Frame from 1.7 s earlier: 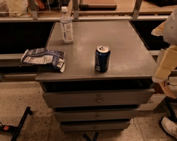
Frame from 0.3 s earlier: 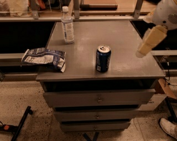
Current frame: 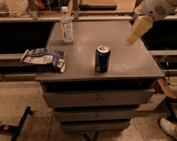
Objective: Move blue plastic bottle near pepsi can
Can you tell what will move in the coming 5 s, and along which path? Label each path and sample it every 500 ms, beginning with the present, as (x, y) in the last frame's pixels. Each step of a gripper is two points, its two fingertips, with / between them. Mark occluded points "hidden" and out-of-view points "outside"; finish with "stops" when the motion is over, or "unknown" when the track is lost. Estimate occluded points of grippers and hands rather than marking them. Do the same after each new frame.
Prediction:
robot gripper with yellow fingers: (128, 44)/(135, 12) (108, 36)/(120, 7) (96, 33)/(107, 10) (88, 32)/(97, 16) (81, 31)/(90, 17) (73, 29)/(82, 17) (66, 27)/(75, 17) (62, 28)/(70, 18) (59, 27)/(67, 18) (58, 26)/(65, 18) (59, 24)/(65, 17)

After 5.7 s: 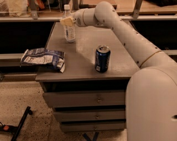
clear plastic water bottle: (69, 25) (72, 25) (75, 25) (80, 25) (83, 27) (86, 29) (88, 30) (89, 32) (90, 34) (91, 35) (93, 37)
robot gripper with yellow fingers: (61, 22)/(66, 17) (64, 20)/(69, 16) (68, 21)/(73, 15) (73, 22)/(77, 16) (77, 23)/(80, 17) (80, 25)/(83, 18) (82, 27)/(85, 19) (83, 30)/(86, 21) (85, 32)/(88, 22) (87, 34)/(89, 23) (88, 36)/(90, 24)

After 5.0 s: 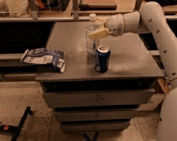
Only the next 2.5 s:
clear plastic water bottle: (93, 37) (93, 38) (93, 39) stops
robot gripper with yellow fingers: (88, 36)/(90, 24) (89, 37)/(90, 26) (90, 39)/(91, 27) (92, 41)/(92, 24) (95, 43)/(93, 22) (96, 44)/(94, 18)

